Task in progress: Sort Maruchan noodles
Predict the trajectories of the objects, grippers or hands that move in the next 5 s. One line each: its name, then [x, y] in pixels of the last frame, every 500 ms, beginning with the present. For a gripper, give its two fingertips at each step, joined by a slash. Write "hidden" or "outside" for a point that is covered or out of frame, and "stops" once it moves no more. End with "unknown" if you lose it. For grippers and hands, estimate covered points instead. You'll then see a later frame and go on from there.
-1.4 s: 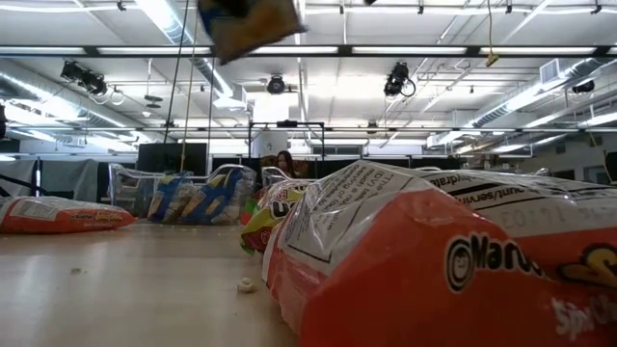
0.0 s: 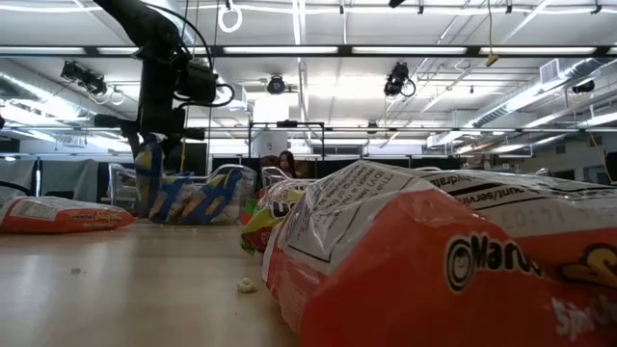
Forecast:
blue noodle packet: [149, 180] [151, 182] [147, 188] [145, 193] stops
robot's left gripper: [159, 174]/[140, 172] [163, 177]/[142, 176] [155, 194]/[136, 189] [158, 198]/[138, 194] [171, 183]/[143, 181] [178, 151]/[150, 153] [173, 125]/[162, 124] [250, 127]/[273, 109] [249, 205]/[283, 190] [247, 229]/[281, 216] [264, 203]/[270, 201]
robot's right gripper: outside/[391, 7] outside/[390, 2] outside outside outside outside/[407, 19] [437, 49]/[416, 70] [458, 15]/[434, 51] outside/[505, 25] outside/[505, 32] [457, 25]/[446, 52]

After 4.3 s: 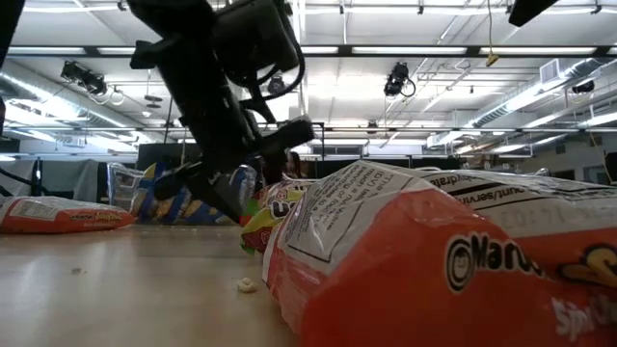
orange noodle packet: [281, 211] [286, 206] [297, 162] [287, 67] [303, 60] [306, 57] [304, 94] [300, 143] [297, 191] [288, 191] [279, 192]
robot's left gripper: [247, 227]/[281, 214] [255, 230]/[281, 222] [278, 124]/[278, 124] [280, 38]/[279, 38] [290, 27]/[290, 27] [291, 23]/[290, 24] [190, 20]/[192, 16] [145, 27]/[145, 21] [158, 26]/[159, 18] [151, 24]/[151, 16] [131, 8]/outside
robot's right gripper: outside/[514, 27] [486, 21]/[469, 50] outside/[414, 20] outside [298, 33]/[309, 55] [298, 50]/[305, 62] [300, 94]/[313, 103] [300, 158]/[313, 162] [282, 194]/[299, 199] [264, 171]/[288, 181] [257, 167]/[277, 176]

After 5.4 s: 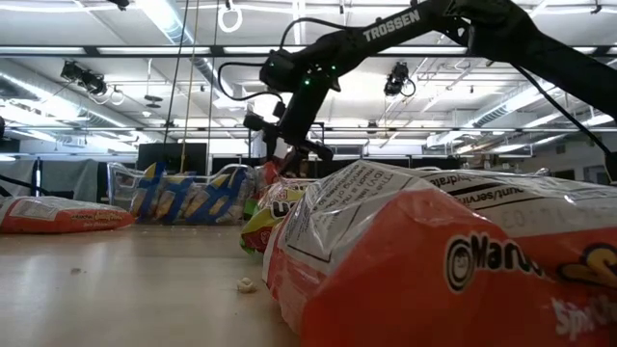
orange noodle packet: [272, 192] [284, 185] [284, 190] [282, 192] stops
robot's left gripper: [130, 8]/outside [130, 8]/outside [127, 6]/outside [129, 12]/outside [105, 97]/[109, 87] [96, 161]/[107, 165] [107, 143]/[121, 154] [46, 183]/[77, 204] [70, 194]/[96, 209] [78, 190]/[103, 203] [85, 210]/[104, 222]
robot's right gripper: [266, 170]/[278, 175] [288, 158]/[289, 158] [282, 167]/[292, 170] [275, 153]/[287, 157] [276, 107]/[288, 111] [340, 28]/[349, 32] [380, 7]/[387, 10] outside outside outside [371, 14]/[378, 17]

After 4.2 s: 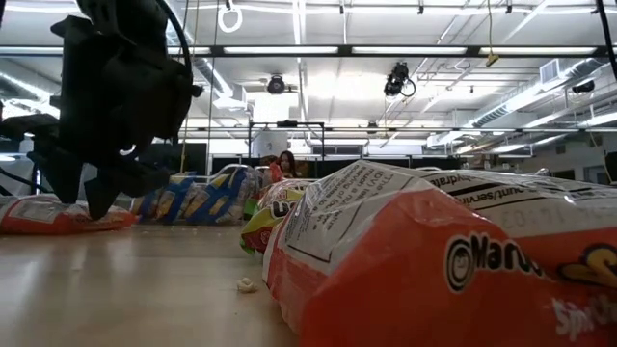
orange noodle packet: [62, 215] [58, 214] [54, 213] [113, 215] [213, 219] [254, 221] [254, 221] [254, 221] [252, 221] [258, 213] [287, 170]
robot's left gripper: [70, 206]/[96, 219] [94, 202]/[120, 213] [80, 211]/[96, 221] [84, 169]/[84, 169] [228, 116]/[229, 116] [252, 159]/[258, 162] [335, 190]/[357, 190] [284, 176]/[291, 190] [284, 204]/[288, 227] [277, 218]/[277, 226] [326, 118]/[327, 117]
robot's right gripper: outside outside [362, 33]/[367, 38] [394, 54]/[394, 60] [447, 49]/[444, 54] [505, 9]/[500, 19] outside/[521, 8] outside/[514, 10] outside/[528, 3] outside outside

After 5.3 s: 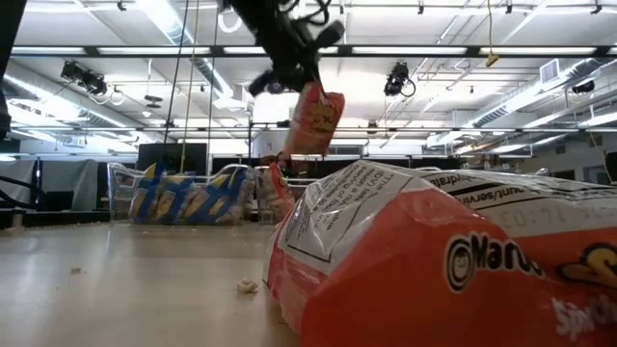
blue noodle packet: [148, 193] [148, 193] [130, 193] [127, 193] [123, 192] [118, 192] stops
blue noodle packet: [174, 199] [174, 199] [157, 200] [154, 200] [150, 200] [145, 200] stops
blue noodle packet: [204, 200] [204, 200] [189, 200] [186, 200] [181, 200] [176, 200] stops
blue noodle packet: [228, 196] [228, 196] [214, 196] [211, 196] [206, 196] [201, 196] stops
orange noodle packet: [280, 193] [280, 193] [267, 193] [253, 193] [248, 193] [243, 193] [241, 193] [243, 193] [247, 193] [252, 193] [261, 193]
orange noodle packet: [313, 121] [308, 174] [299, 191] [278, 192] [272, 192] [267, 193] [265, 193] [267, 192] [271, 191] [276, 191] [285, 191]
clear plastic bin: [182, 195] [182, 195] [168, 194] [165, 194] [161, 194] [157, 194] stops
clear plastic bin: [323, 196] [323, 196] [310, 196] [308, 196] [303, 196] [299, 196] [297, 196] [299, 196] [302, 196] [307, 196] [316, 196]
robot's left gripper: [323, 102]/[325, 101] [311, 153]/[313, 151] [304, 170]/[306, 169] [279, 174]/[280, 174] [272, 176]/[275, 177] [262, 175]/[265, 176] [254, 177]/[258, 177] [258, 178]/[262, 179] [252, 172]/[256, 173] [252, 156]/[255, 157] [211, 144]/[214, 144]
robot's right gripper: outside outside/[433, 6] [406, 22]/[411, 29] [404, 16]/[408, 27] [394, 25]/[399, 34] [381, 56]/[387, 65] [368, 86]/[375, 95] [341, 122]/[351, 128] [348, 174]/[362, 175] [359, 183]/[374, 183] [379, 186]/[395, 185]

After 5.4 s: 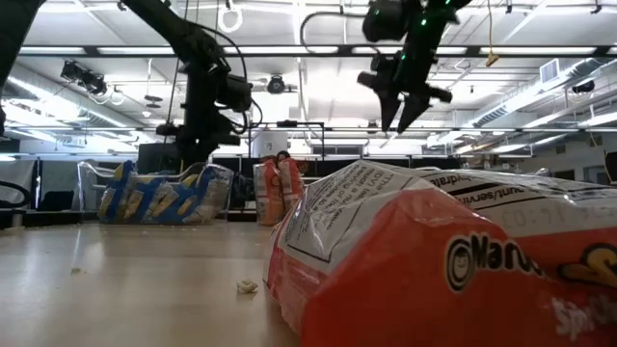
blue noodle packet: [174, 200] [177, 200] [179, 200] [176, 200] [173, 200] [172, 200] [172, 200] [162, 200] stops
robot's left gripper: [191, 176]/[196, 177] [217, 188]/[221, 188] [192, 165]/[196, 166] [151, 180]/[155, 180] [168, 172]/[172, 173] [184, 166]/[188, 166] [206, 173]/[210, 173] [168, 151]/[172, 153] [202, 95]/[206, 94] [205, 67]/[209, 64] [196, 68]/[198, 65]
robot's right gripper: [384, 133]/[399, 134] [391, 113]/[405, 116] [390, 114]/[403, 116] [392, 120]/[405, 122] [391, 120]/[405, 122] [391, 113]/[404, 115] [395, 110]/[406, 113] [400, 107]/[410, 110] [466, 78]/[472, 87] [545, 135]/[557, 134] [507, 181]/[528, 191]

